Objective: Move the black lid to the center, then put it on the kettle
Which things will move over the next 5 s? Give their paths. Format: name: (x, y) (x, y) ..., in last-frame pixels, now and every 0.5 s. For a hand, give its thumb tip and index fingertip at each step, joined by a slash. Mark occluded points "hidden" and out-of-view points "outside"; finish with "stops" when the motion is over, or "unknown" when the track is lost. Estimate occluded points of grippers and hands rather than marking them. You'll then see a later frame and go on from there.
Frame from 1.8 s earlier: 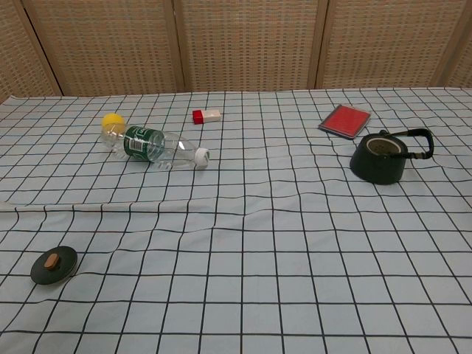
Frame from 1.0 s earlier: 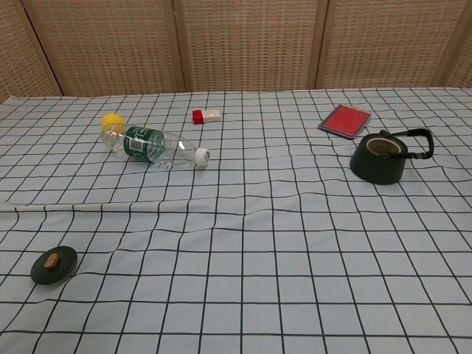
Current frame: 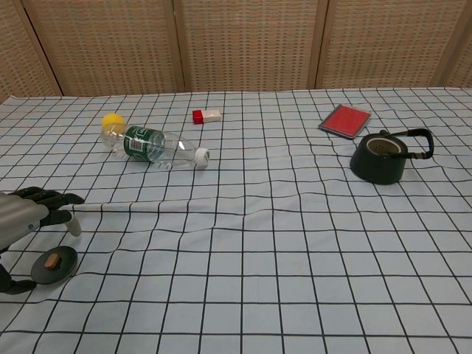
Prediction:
black lid with wooden knob: (54, 265) (56, 263) (105, 213) (190, 193) (240, 189) (261, 187) stops
left robot hand: (34, 285)/(77, 235) (44, 285)/(77, 246) (95, 233)/(123, 200) (179, 209)/(202, 183) (230, 202)/(254, 171) (249, 200)/(279, 153) (156, 173)/(195, 104) (0, 177)/(30, 97) outside outside outside

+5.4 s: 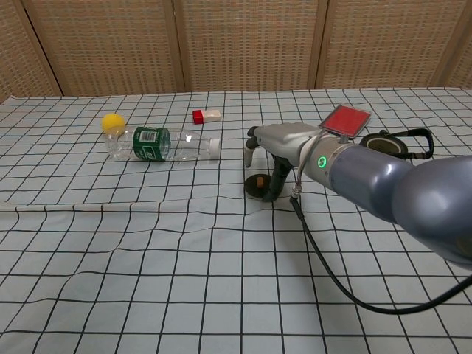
black lid with wooden knob: (261, 187) (261, 187) (259, 184) (305, 139) (376, 126) (388, 135) (383, 141) (384, 144) stops
right robot hand: (264, 198)/(247, 166) (261, 203)/(246, 175) (260, 198)/(246, 173) (305, 154)/(291, 127) (377, 140)/(362, 113) (387, 149)/(375, 122) (385, 150)/(374, 125) (384, 154)/(364, 102) (398, 160)/(376, 117) (389, 167)/(367, 131) (390, 169)/(371, 137)

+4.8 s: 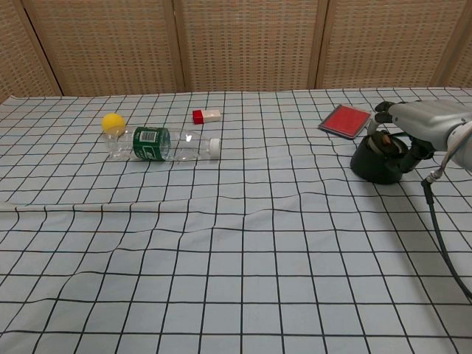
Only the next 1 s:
right robot hand: (389, 167)/(369, 133) (392, 173)/(372, 142) (401, 157)/(375, 105)

